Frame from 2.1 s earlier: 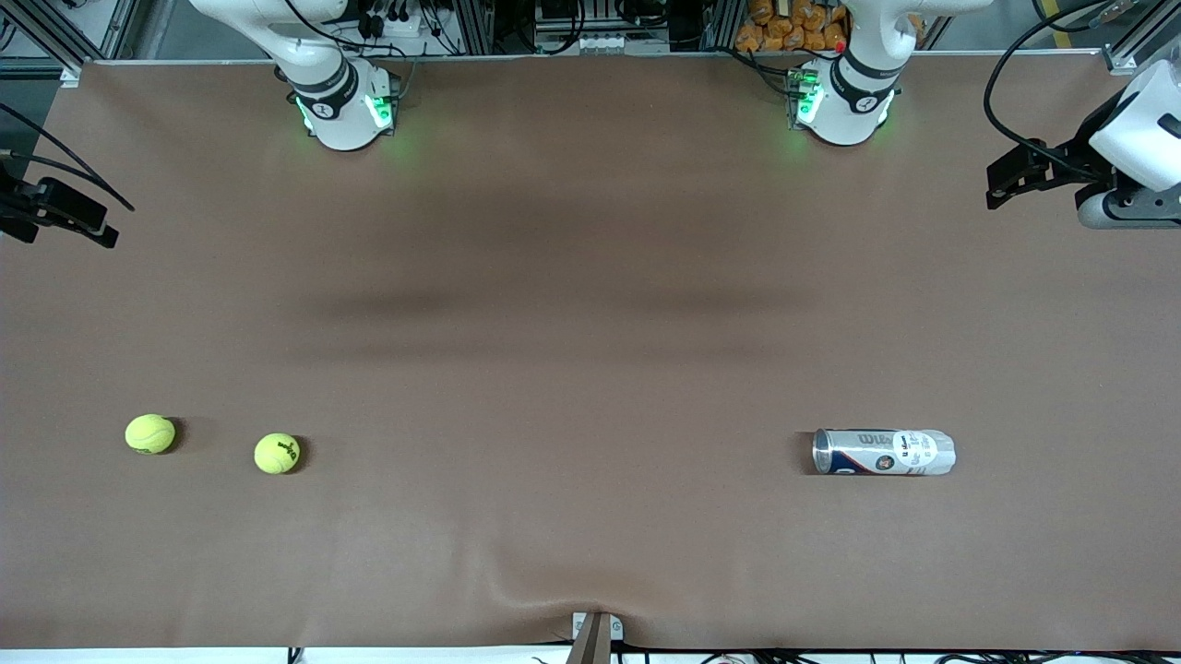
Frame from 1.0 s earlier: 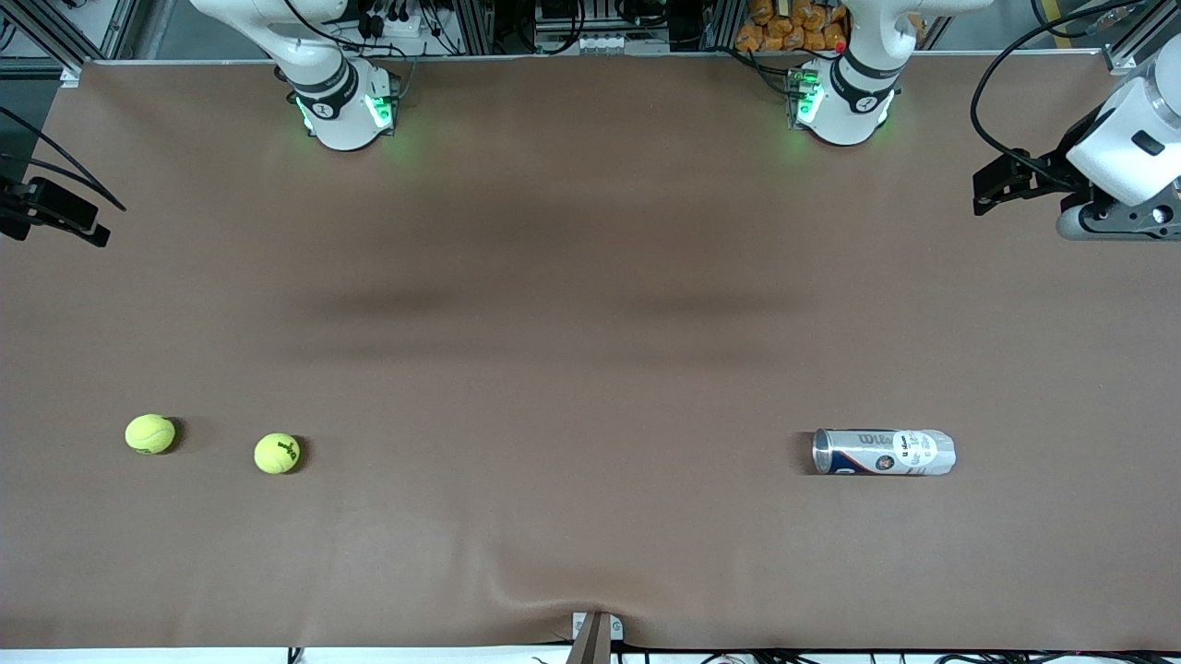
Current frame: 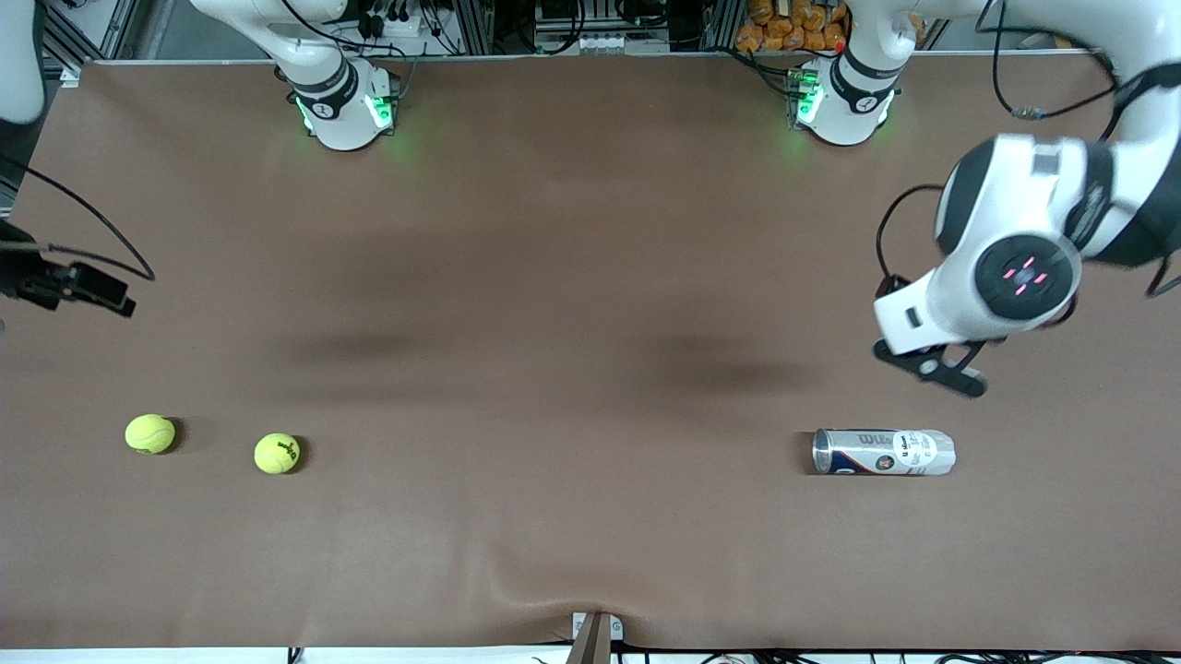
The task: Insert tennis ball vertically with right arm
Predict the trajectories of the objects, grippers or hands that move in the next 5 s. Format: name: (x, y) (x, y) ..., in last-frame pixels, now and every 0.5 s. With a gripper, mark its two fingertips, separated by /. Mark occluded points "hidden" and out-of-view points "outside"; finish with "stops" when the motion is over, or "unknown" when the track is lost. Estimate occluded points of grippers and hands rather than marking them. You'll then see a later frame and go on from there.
yellow tennis ball: (277, 452) (277, 452) (277, 452) (277, 452) (277, 452) (277, 452) (274, 455) (273, 457) (267, 455) (286, 441) (352, 414)
white and blue tennis ball can: (884, 452) (884, 452) (884, 452) (884, 452) (884, 452) (884, 452) (884, 450) (881, 454) (846, 453) (772, 442) (693, 429)
robot's left gripper: (897, 303)/(962, 328) (889, 372)/(921, 421) (897, 400)/(916, 452) (887, 420)/(899, 471) (880, 423)/(891, 473) (875, 424)/(885, 474) (875, 427)/(884, 471) (871, 433)/(879, 475) (841, 435)/(850, 476) (756, 419)/(770, 462) (679, 401)/(694, 448)
robot's right gripper: (61, 303)/(130, 310) (133, 385)/(196, 388) (214, 437)/(271, 436) (242, 451)/(294, 451) (249, 457)/(299, 457) (249, 459)/(298, 460) (261, 461)/(297, 461) (260, 462)/(296, 462) (258, 464)/(293, 464) (248, 440)/(288, 441) (341, 407)/(380, 416)

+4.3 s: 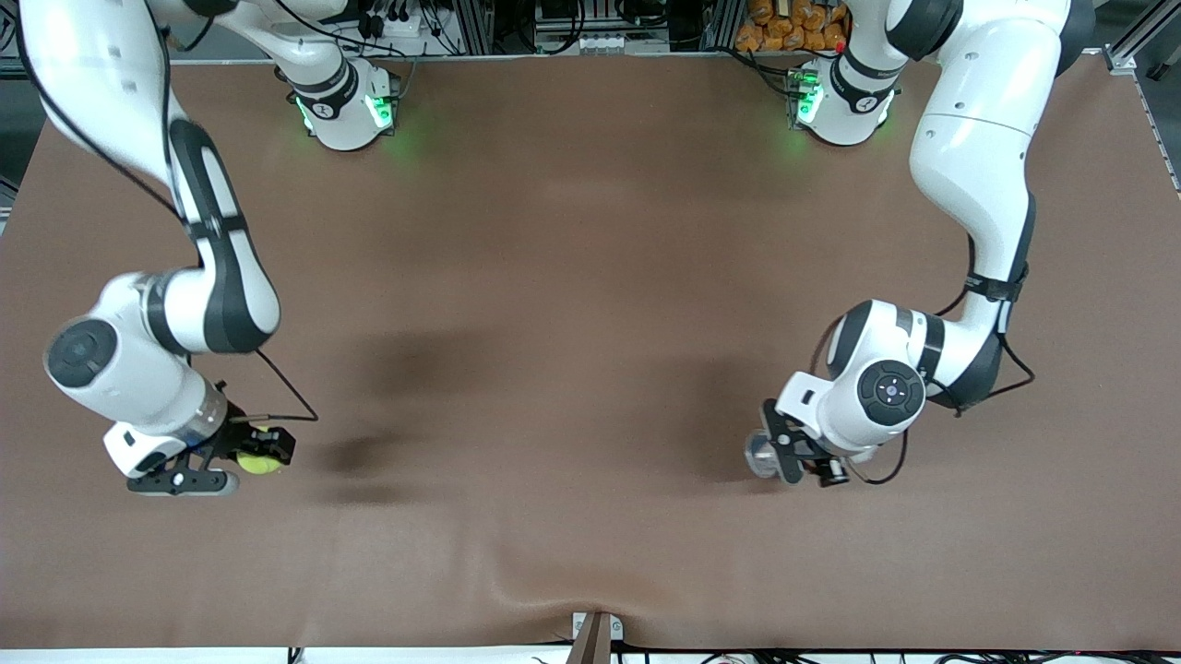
yellow tennis ball: (258, 452) (325, 425) (391, 398) (454, 373) (433, 384) (464, 370) (468, 355) (466, 349) (468, 344) stops
white and blue tennis ball can: (805, 448) (726, 434) (647, 421) (568, 407) (527, 393) (507, 368) (495, 353) (491, 347) (489, 344) stops
robot's left gripper: (803, 428)/(817, 470) (713, 412)/(728, 457) (641, 398)/(658, 447) (560, 391)/(578, 436) (514, 379)/(535, 419) (485, 358)/(511, 395) (472, 344)/(500, 377) (471, 339)/(499, 372) (470, 335)/(498, 369) stops
robot's right gripper: (247, 460)/(285, 460) (299, 418)/(339, 424) (375, 395)/(413, 406) (440, 373)/(476, 389) (417, 386)/(453, 404) (447, 372)/(484, 388) (455, 353)/(492, 369) (445, 345)/(482, 361) (451, 341)/(487, 357) (452, 334)/(488, 350) (448, 329)/(484, 344)

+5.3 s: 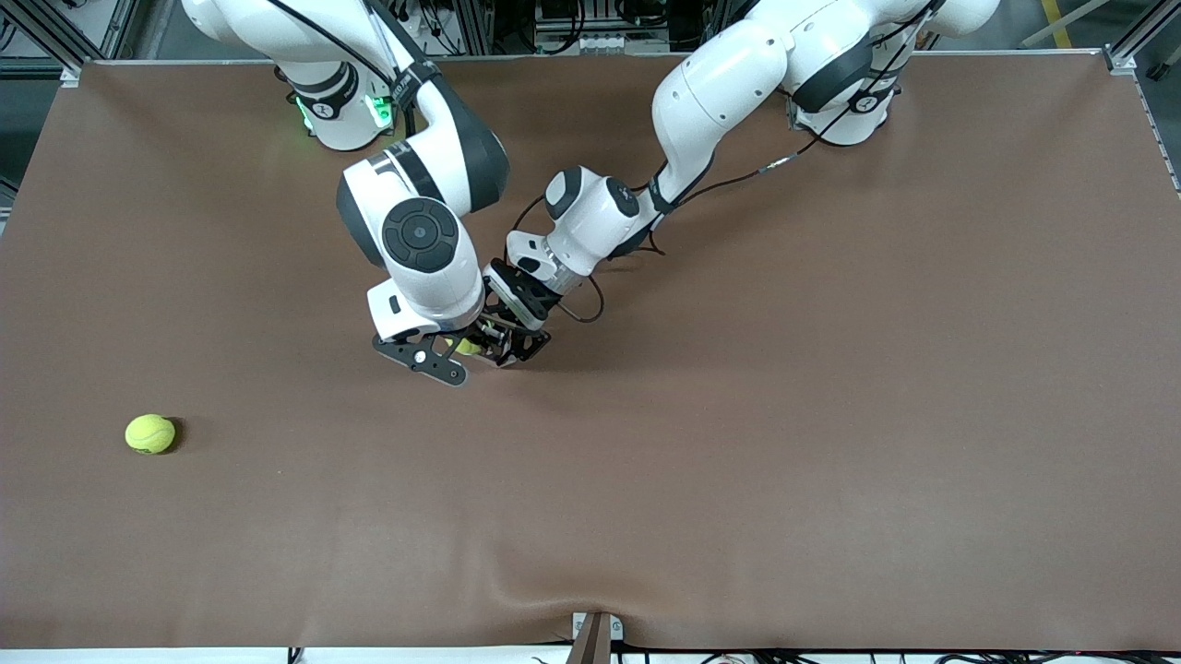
yellow tennis ball: (469, 336) (474, 336) (478, 336) (476, 338) (477, 338) (480, 337) (486, 337) stops
yellow tennis ball: (150, 433) (150, 433) (150, 433) (150, 433) (150, 433) (150, 433) (150, 433) (150, 433) (147, 434) (147, 430) (191, 406)
robot's right gripper: (448, 329)/(484, 344) (437, 324)/(490, 347) (349, 356)/(408, 370) (150, 406)/(216, 401) (77, 434)/(138, 422) (104, 442)/(159, 430) (121, 448)/(174, 437) (121, 441)/(173, 431) (137, 439)/(173, 431) (128, 435)/(165, 425) (175, 409)/(213, 404)

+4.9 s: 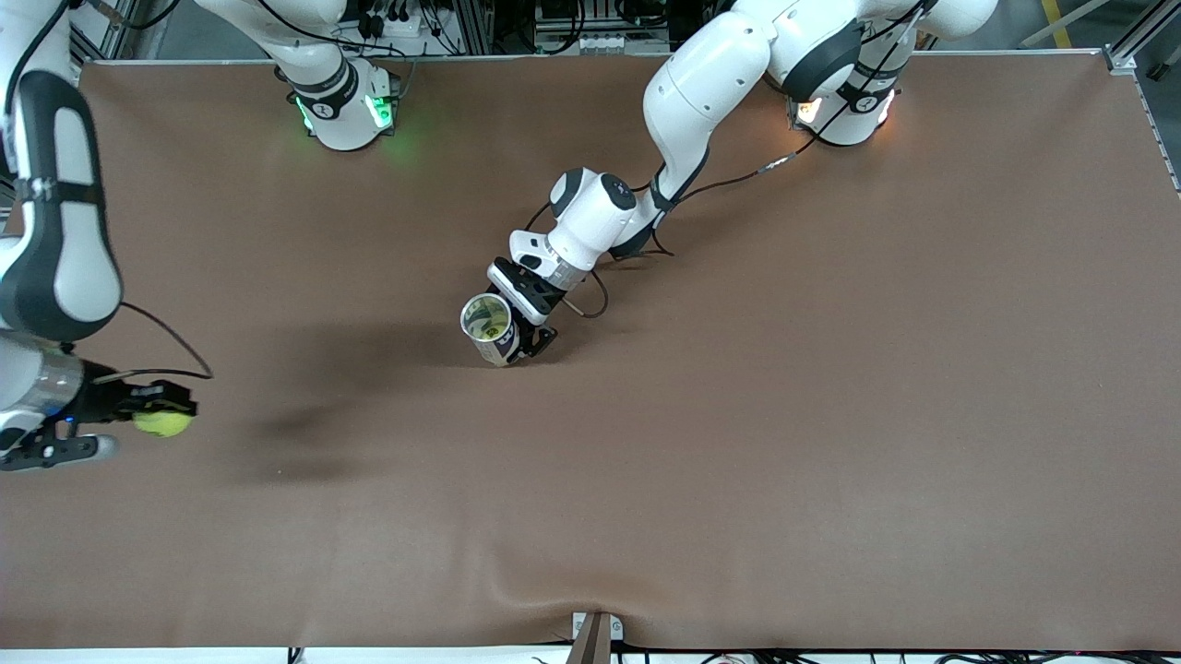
yellow tennis ball: (162, 413) (283, 385) (401, 348) (460, 323) (471, 325) (476, 323) (481, 322) (485, 317) (487, 310) stops
robot's right gripper: (154, 417)/(192, 410) (270, 382)/(309, 385) (396, 339)/(436, 349) (440, 311)/(479, 323) (449, 311)/(488, 322) (454, 310)/(493, 321) (446, 307)/(501, 323) (437, 312)/(492, 330) (430, 313)/(484, 331) (429, 313)/(483, 330) (428, 303)/(483, 320)

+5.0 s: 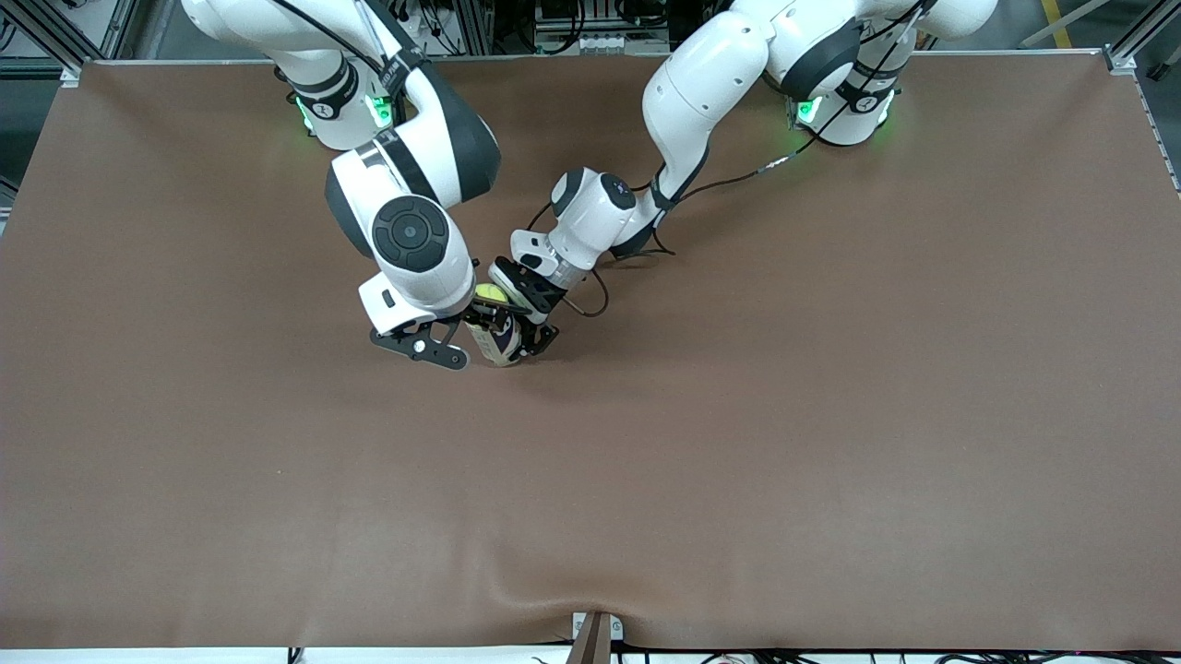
robot's left gripper: (483, 328)/(510, 358) (483, 328)/(510, 358) (484, 329)/(511, 359) (485, 330)/(512, 360) (485, 331)/(512, 360) (486, 330)/(513, 360) (493, 330)/(524, 364) (492, 325)/(524, 358) (499, 326)/(532, 359) (509, 318)/(542, 351) (521, 312)/(555, 345)
robot's right gripper: (429, 305)/(484, 322) (424, 291)/(480, 308) (420, 289)/(476, 306) (414, 286)/(471, 302) (424, 298)/(479, 313) (398, 294)/(456, 309) (203, 276)/(273, 286) (63, 268)/(140, 274) (70, 274)/(148, 278) (78, 282)/(156, 285) (93, 260)/(172, 260)

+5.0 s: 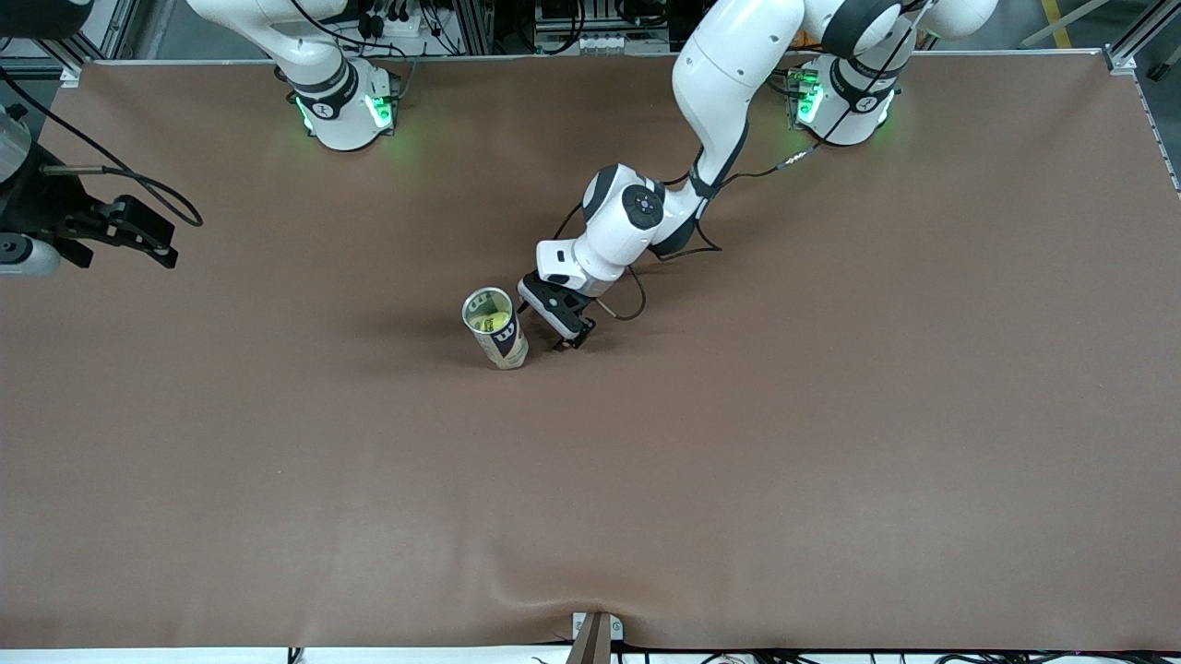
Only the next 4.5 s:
robot's left gripper: (520, 312)/(554, 345) (547, 316)/(583, 349) (623, 353)/(665, 381) (722, 373)/(770, 401) (839, 370)/(895, 392) (919, 329)/(985, 337) (972, 272)/(1044, 278) (1021, 262)/(1093, 263) (1011, 252)/(1081, 246) (1014, 249)/(1085, 243)
robot's right gripper: (94, 262)/(172, 262) (80, 256)/(161, 255) (75, 256)/(157, 255) (78, 259)/(159, 259) (77, 249)/(151, 250) (81, 249)/(155, 249) (81, 249)/(154, 249) (81, 243)/(157, 241) (90, 227)/(170, 221) (93, 203)/(176, 196)

